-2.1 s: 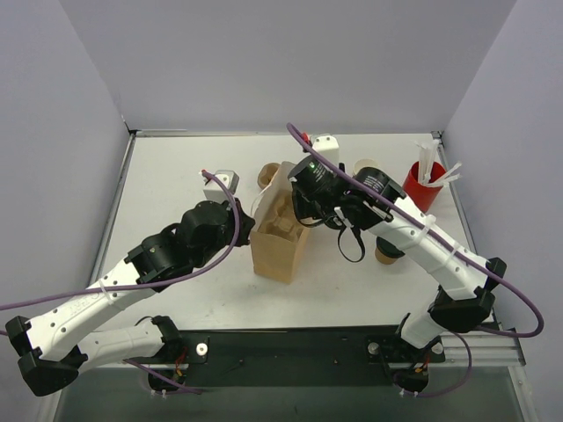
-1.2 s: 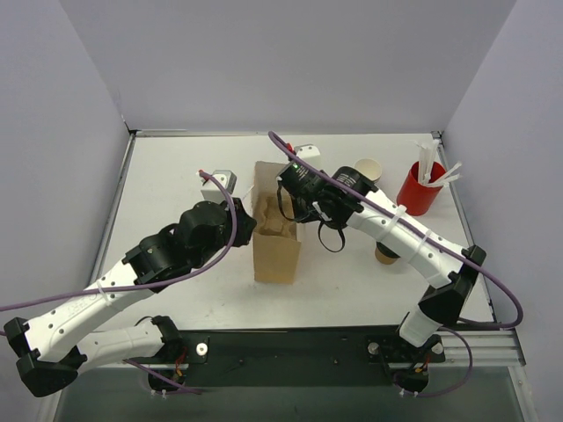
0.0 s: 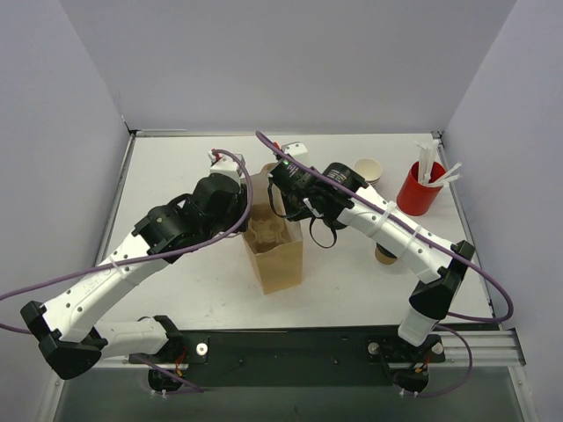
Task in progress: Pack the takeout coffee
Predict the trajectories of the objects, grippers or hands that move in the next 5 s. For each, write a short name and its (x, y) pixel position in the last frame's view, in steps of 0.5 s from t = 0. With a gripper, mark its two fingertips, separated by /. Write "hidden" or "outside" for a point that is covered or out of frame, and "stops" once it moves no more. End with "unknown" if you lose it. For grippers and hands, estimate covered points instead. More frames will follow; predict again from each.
brown paper bag: (273, 233) (274, 233) (274, 233) (270, 232) (265, 232) stops
left gripper: (247, 210)/(243, 212) (247, 208)/(243, 209) (248, 210)/(244, 212) (240, 208)/(236, 210) (237, 206)/(232, 208) (237, 205)/(232, 207) (237, 204)/(232, 206) (237, 204)/(232, 206) (239, 205)/(234, 207) stops
right gripper: (287, 210)/(293, 212) (287, 210)/(293, 212) (287, 210)/(293, 212) (287, 211)/(293, 213) (283, 216)/(286, 210) (276, 225)/(272, 205) (278, 226)/(273, 206) (302, 221)/(294, 206) (296, 218)/(292, 204) (290, 216)/(290, 202) (287, 214)/(288, 200)

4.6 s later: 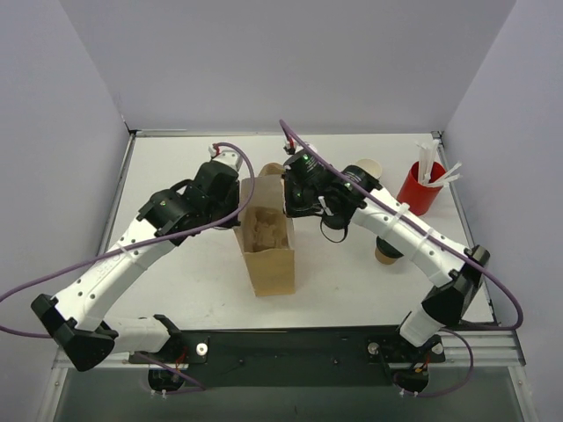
right gripper: (289, 215)/(289, 201) (287, 214)/(288, 199) (287, 215)/(285, 201) (311, 217)/(304, 202) (349, 225)/(359, 217) (370, 230)/(396, 237) (375, 230)/(404, 244) (376, 232)/(405, 246) (376, 234)/(404, 248) stops

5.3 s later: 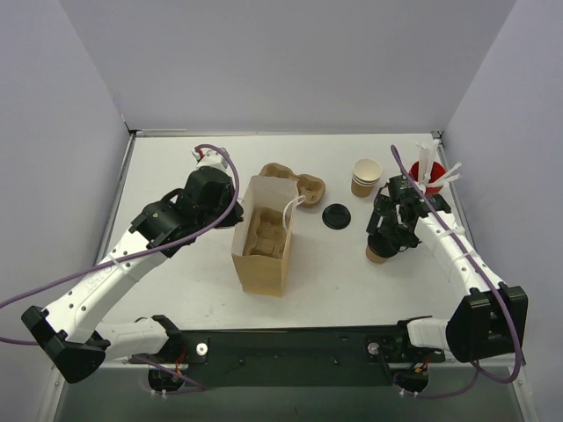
brown paper bag: (265, 236) (264, 236) (266, 227) (266, 227) (273, 225) (284, 227) (286, 228) (290, 225) (298, 218) stops
coffee cup with black lid: (382, 247) (371, 207) (359, 182) (344, 165) (313, 176) (309, 184) (313, 185) (310, 176) (305, 187) (301, 204) (300, 215)
brown pulp cup carrier: (267, 237) (266, 237) (262, 229) (263, 231) (270, 228) (282, 232) (283, 233) (287, 231) (296, 226) stops
left gripper: (245, 211)/(240, 213) (245, 211)/(241, 213) (250, 199)/(246, 200) (264, 196)/(260, 195) (271, 193)/(267, 193) (278, 195)/(274, 194) (281, 200)/(277, 199) (282, 200)/(277, 199) (278, 200)/(274, 201) (275, 204)/(271, 205) (272, 209)/(268, 211)
right gripper: (369, 234)/(397, 249) (362, 197)/(380, 216) (353, 171)/(366, 191) (341, 155)/(353, 176) (312, 162)/(321, 184) (308, 170)/(318, 191) (308, 171)/(320, 192) (302, 163)/(316, 183) (296, 175)/(314, 192) (292, 191)/(312, 207) (288, 207)/(313, 217)

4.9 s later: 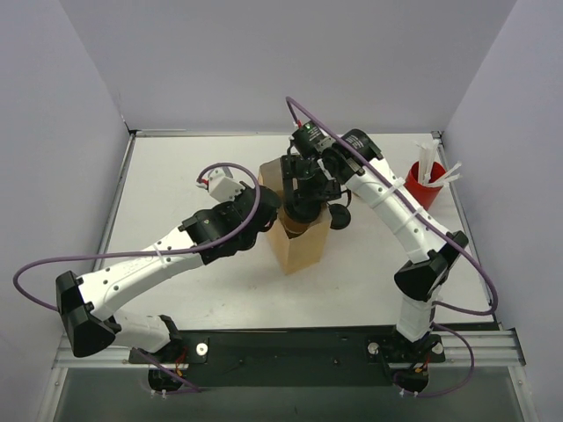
coffee cup with black lid: (300, 215) (300, 221) (300, 228) (300, 231) hidden hidden hidden hidden hidden hidden hidden
right gripper: (289, 206)/(313, 216) (287, 213)/(313, 221) (287, 221)/(313, 227) (287, 225)/(313, 229) (287, 228)/(313, 231) (287, 229)/(313, 232) (287, 232)/(313, 234) (287, 233)/(313, 235) stops

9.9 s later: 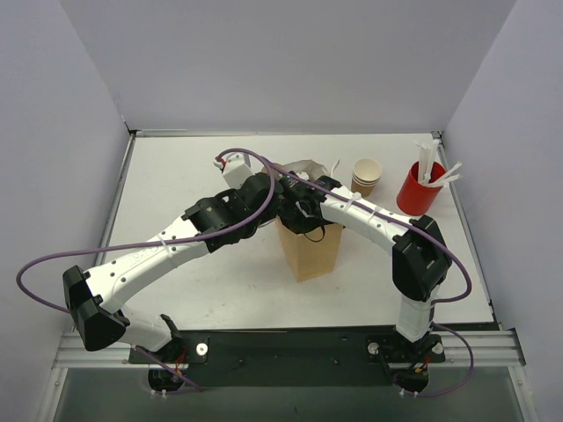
right gripper: (289, 236)/(320, 238) (289, 236)/(321, 238) (289, 235)/(323, 237) (289, 233)/(323, 234) (289, 229)/(322, 231) (288, 225)/(321, 227) (288, 221)/(321, 223) (288, 219)/(320, 217) (288, 215)/(319, 212) (290, 209)/(317, 205) (291, 202)/(315, 199)

